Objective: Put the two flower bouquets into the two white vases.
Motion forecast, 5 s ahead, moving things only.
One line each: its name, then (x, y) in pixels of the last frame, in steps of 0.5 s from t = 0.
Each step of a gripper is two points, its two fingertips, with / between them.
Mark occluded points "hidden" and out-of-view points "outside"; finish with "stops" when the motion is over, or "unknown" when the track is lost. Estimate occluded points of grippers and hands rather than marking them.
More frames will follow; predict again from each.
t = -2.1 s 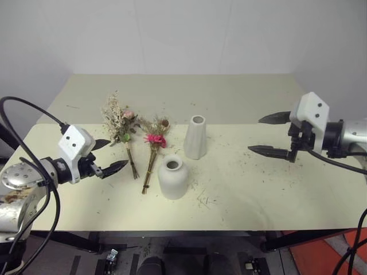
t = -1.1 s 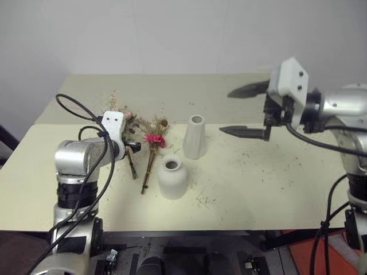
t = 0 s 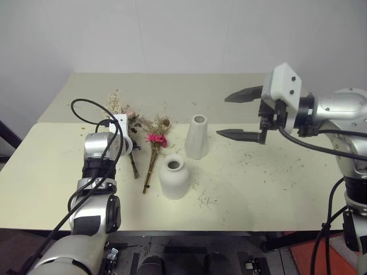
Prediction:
pale pink rose bouquet: (123, 129) (132, 93) (141, 48) (155, 30) (174, 33) (182, 41) (193, 47) (199, 56) (195, 68) (192, 86) (196, 86)
left gripper: (122, 150)/(135, 149) (140, 111)/(144, 111) (158, 63)/(160, 64) (175, 43)/(177, 44) (191, 47)/(193, 48) (197, 61)/(199, 62) (206, 72)/(208, 73) (208, 82)/(211, 84) (209, 87)/(215, 94) (209, 93)/(220, 105) (190, 99)/(199, 116)
right gripper: (224, 100)/(216, 132) (231, 104)/(220, 135) (240, 109)/(226, 138) (248, 112)/(230, 141) (252, 113)/(232, 141) (253, 113)/(233, 142) (254, 113)/(234, 141) (256, 115)/(236, 141) stops

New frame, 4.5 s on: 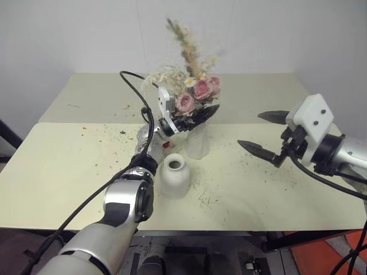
pale pink rose bouquet: (192, 86) (196, 86) (201, 86) (201, 86) (200, 86) (200, 86) (200, 86) (201, 86) (199, 88) (200, 88) (203, 89)
magenta daisy bouquet: (159, 148) (159, 148) (158, 147) (158, 147) (158, 147) (158, 146) (148, 118) (113, 35) (154, 52) (166, 73) (174, 94)
left gripper: (209, 93)/(220, 105) (190, 99)/(199, 116) (170, 105)/(179, 126) (156, 121)/(168, 136) (150, 148)/(163, 156) (156, 153)/(163, 157) (151, 129)/(155, 131) (130, 52)/(132, 54) (167, 75)/(169, 77) (177, 104)/(179, 106) (184, 124)/(185, 126)
right gripper: (257, 116)/(237, 141) (257, 117)/(237, 142) (256, 118)/(237, 142) (252, 120)/(235, 145) (245, 123)/(231, 148) (245, 122)/(230, 147) (248, 121)/(233, 146) (263, 125)/(246, 151) (278, 139)/(259, 168) (281, 141)/(262, 169) (281, 142)/(261, 169)

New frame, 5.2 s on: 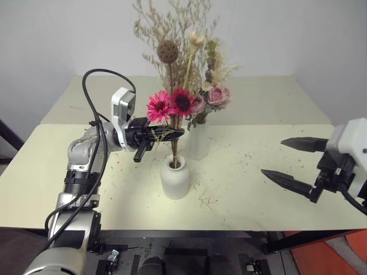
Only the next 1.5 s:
magenta daisy bouquet: (174, 100) (176, 114) (173, 125) (174, 127)
left gripper: (183, 130)/(185, 132) (183, 143)/(184, 146) (168, 146)/(167, 163) (138, 144)/(138, 165)

